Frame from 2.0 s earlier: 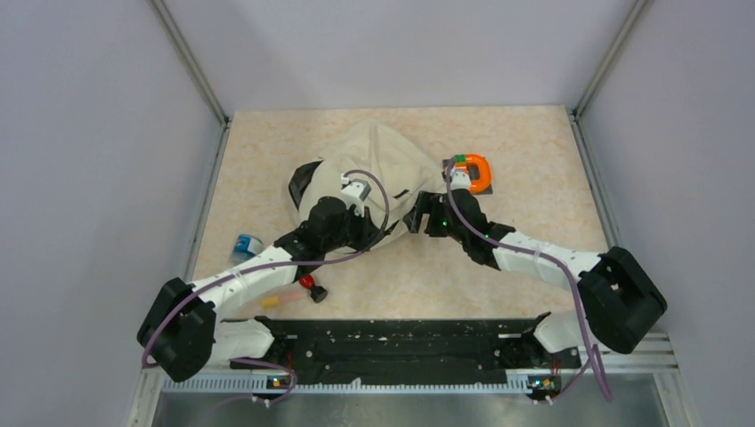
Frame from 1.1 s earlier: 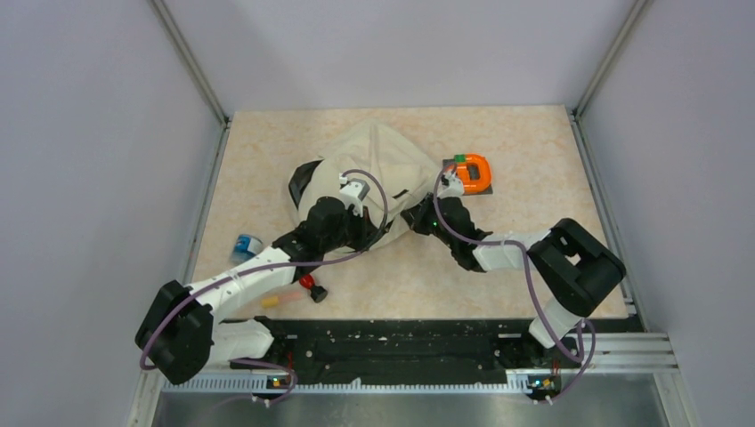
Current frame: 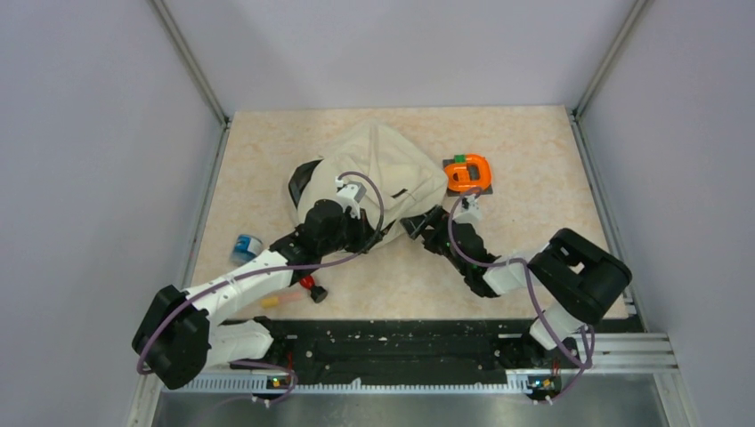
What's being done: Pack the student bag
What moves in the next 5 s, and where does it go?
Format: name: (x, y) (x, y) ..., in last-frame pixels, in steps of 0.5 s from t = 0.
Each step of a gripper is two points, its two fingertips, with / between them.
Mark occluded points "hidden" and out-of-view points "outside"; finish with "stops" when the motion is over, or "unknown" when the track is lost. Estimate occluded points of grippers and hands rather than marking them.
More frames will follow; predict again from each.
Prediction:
robot's left gripper: (381, 237)/(381, 237) (383, 238)/(383, 238) (370, 229)/(370, 229) (361, 234)/(361, 234) (377, 230)/(377, 230) (374, 223)/(374, 223) (386, 224)/(386, 224) (388, 233)/(388, 233) (387, 228)/(387, 228) (386, 223)/(386, 223) (371, 221)/(371, 221)
robot's right gripper: (402, 219)/(420, 229) (392, 213)/(408, 223) (401, 212)/(401, 212) (399, 215)/(399, 216) (406, 201)/(406, 201) (405, 195)/(406, 195) (425, 199)/(445, 192) (402, 231)/(417, 205) (390, 233)/(403, 205) (386, 227)/(394, 205) (396, 216)/(396, 215)

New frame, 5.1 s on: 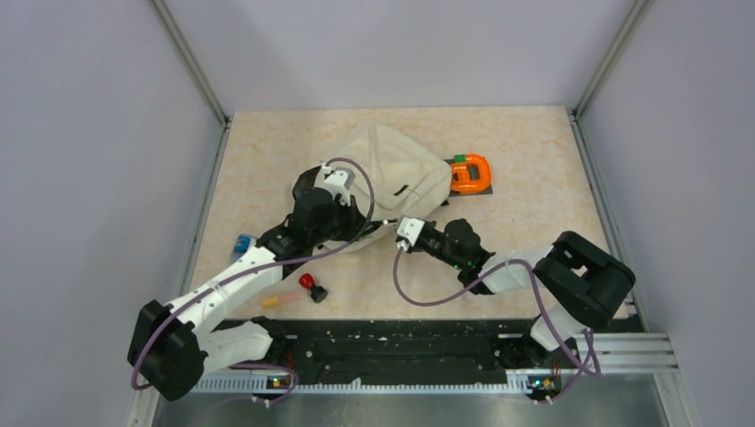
cream backpack: (373, 188) (376, 190) (376, 190) (376, 191) (377, 197) stops
robot's left gripper: (367, 221)/(367, 221) (365, 223)/(365, 223) (369, 227)/(369, 227) (367, 227)/(367, 227) (367, 228)/(367, 228) (358, 234)/(358, 234) (357, 231)/(357, 231) (358, 227)/(358, 227) (374, 227)/(374, 227) stops
robot's right gripper: (395, 218)/(396, 218) (393, 224)/(396, 217) (380, 238)/(387, 220) (378, 233)/(378, 232) (380, 245)/(381, 244) (381, 240)/(381, 240) (388, 233)/(388, 232) (391, 232)/(392, 231) (386, 251)/(394, 232) (375, 243)/(379, 233) (371, 246)/(375, 237)

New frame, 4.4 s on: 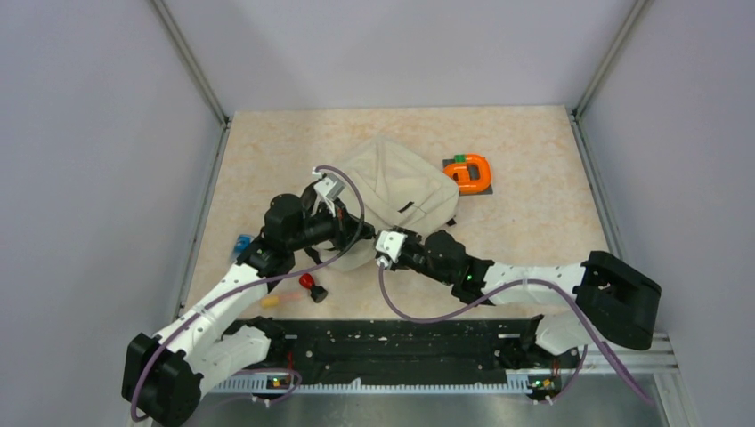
robot's left gripper: (374, 228)/(374, 228) (373, 227)/(373, 227) (372, 226)/(372, 226) (372, 225)/(372, 225) (371, 225)/(371, 225) (371, 226)/(371, 226) (353, 222)/(353, 222) (354, 228)/(366, 233) (324, 231)/(349, 231) (356, 242)/(374, 248) (383, 214)/(404, 226)
robot's right gripper: (375, 245)/(380, 230) (372, 245)/(376, 235) (371, 247)/(374, 239) (370, 251)/(374, 240) (379, 251)/(384, 238) (374, 244)/(374, 242) (390, 250)/(390, 249) (389, 240)/(404, 222) (411, 217)/(443, 215) (414, 202)/(421, 203) (417, 141)/(435, 140)

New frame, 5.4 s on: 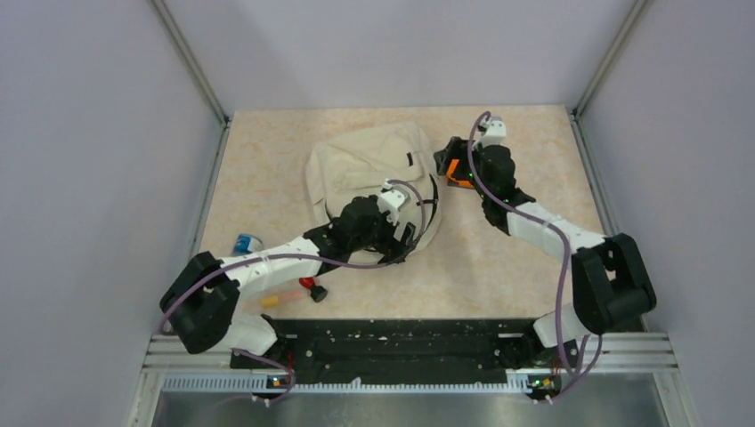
robot's left gripper: (390, 226)/(414, 245) (394, 219)/(413, 234) (392, 214)/(395, 216) (392, 217)/(392, 217) (397, 222)/(397, 222) (408, 227)/(423, 242) (416, 213)/(429, 225) (423, 204)/(433, 218) (428, 216)/(433, 226) (431, 229)/(431, 229) (424, 236)/(424, 236)
robot's right gripper: (436, 154)/(461, 155) (447, 194)/(472, 196) (426, 232)/(449, 233) (410, 215)/(427, 217) (426, 218)/(427, 218) (436, 238)/(437, 238) (436, 237)/(436, 237) (435, 238)/(435, 238) stops

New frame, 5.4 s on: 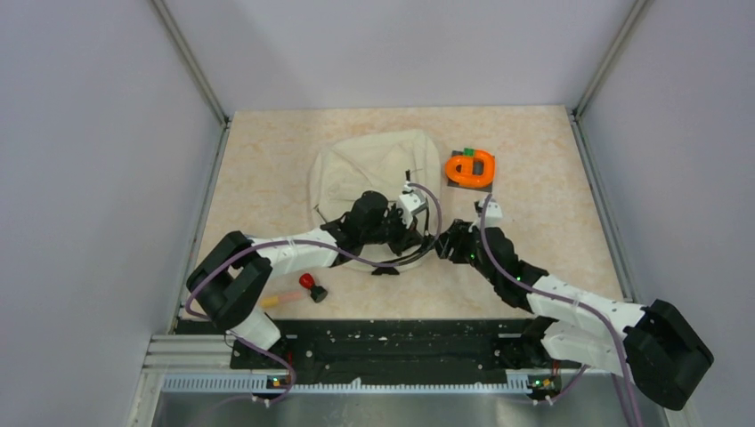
cream backpack: (376, 198) (376, 198) (376, 198) (375, 193) (374, 189) (374, 188) (374, 188) (375, 187) (378, 185) (382, 184) (388, 183)
robot's left gripper: (423, 241)/(423, 241) (424, 241)/(424, 241) (423, 241)/(423, 241) (418, 241)/(418, 241) (406, 251)/(406, 251) (413, 249)/(413, 249) (416, 248)/(416, 248) (416, 246)/(416, 246) (404, 235)/(404, 235) (392, 227)/(392, 227) (380, 234)/(380, 234)
robot's right gripper: (433, 237)/(448, 238) (425, 214)/(443, 216) (430, 217)/(430, 217) (433, 197)/(434, 197) (438, 180)/(438, 180) (438, 183)/(458, 185) (411, 222)/(428, 225) (421, 221)/(423, 222) (440, 209)/(440, 209) (446, 198)/(446, 198) (457, 185)/(458, 185)

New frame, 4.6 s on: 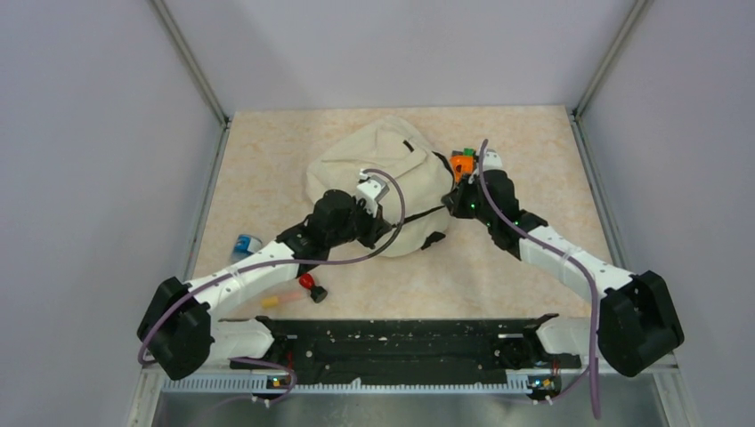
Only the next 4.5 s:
cream backpack: (383, 184) (389, 183) (390, 184) (390, 184) (392, 184) (400, 183) (405, 185) stops
robot's left gripper: (389, 227)/(389, 227) (381, 233)/(381, 233) (398, 233)/(398, 233) (403, 235)/(403, 235) (400, 231)/(400, 231) (383, 217)/(383, 217) (368, 212)/(368, 212) (339, 183)/(363, 188) (336, 181)/(358, 182) (340, 183)/(360, 189)
robot's right gripper: (447, 197)/(447, 197) (455, 180)/(456, 180) (453, 187)/(476, 191) (417, 221)/(436, 225) (420, 224)/(421, 224) (433, 218)/(434, 218) (444, 217)/(444, 217) (459, 216)/(460, 216) stops

